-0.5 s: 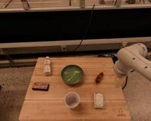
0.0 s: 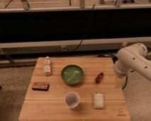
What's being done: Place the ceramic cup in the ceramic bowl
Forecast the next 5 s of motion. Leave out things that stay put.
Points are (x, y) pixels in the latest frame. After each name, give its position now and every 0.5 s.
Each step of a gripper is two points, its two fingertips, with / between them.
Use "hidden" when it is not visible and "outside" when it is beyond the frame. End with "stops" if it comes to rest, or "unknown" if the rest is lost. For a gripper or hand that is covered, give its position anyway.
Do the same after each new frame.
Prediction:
robot's right gripper: (117, 87)/(112, 70) (117, 87)/(112, 70) (117, 87)/(112, 70) (113, 90)/(108, 73) (109, 94)/(103, 76) (105, 98)/(97, 80) (100, 101)/(91, 82) (94, 104)/(84, 86) (90, 107)/(79, 90) (87, 110)/(76, 93) (85, 110)/(74, 94)

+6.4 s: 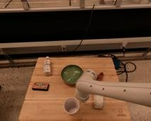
robot's right gripper: (81, 106)/(76, 99) (80, 104)/(77, 100) (84, 106)/(75, 94) (88, 110)/(74, 93) (90, 120)/(74, 103) outside/(73, 107) outside/(70, 108) (80, 118)/(74, 113) (77, 116)/(74, 113) (80, 120)/(70, 109) outside/(67, 107)

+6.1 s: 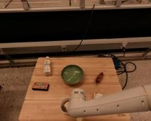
white ceramic cup: (68, 105) (68, 105) (67, 104) (66, 102) (64, 97) (62, 85) (61, 75) (66, 70) (71, 69) (73, 70) (75, 71)
robot's right gripper: outside/(65, 107) outside/(65, 107) (77, 120)/(65, 108) (70, 112)/(66, 108) (67, 105)/(66, 104) (65, 93)/(64, 92) (64, 83)/(63, 82) (67, 76)/(67, 75) (73, 74)/(72, 73) (76, 75)/(75, 74) (79, 81)/(74, 74)

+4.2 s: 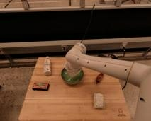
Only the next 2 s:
white ceramic cup: (72, 69) (74, 71) (75, 72) (74, 72) (74, 72)
robot's right gripper: (74, 74)/(74, 74) (77, 77)/(75, 74) (80, 83)/(73, 73) (80, 83)/(71, 71) (79, 82)/(70, 70)

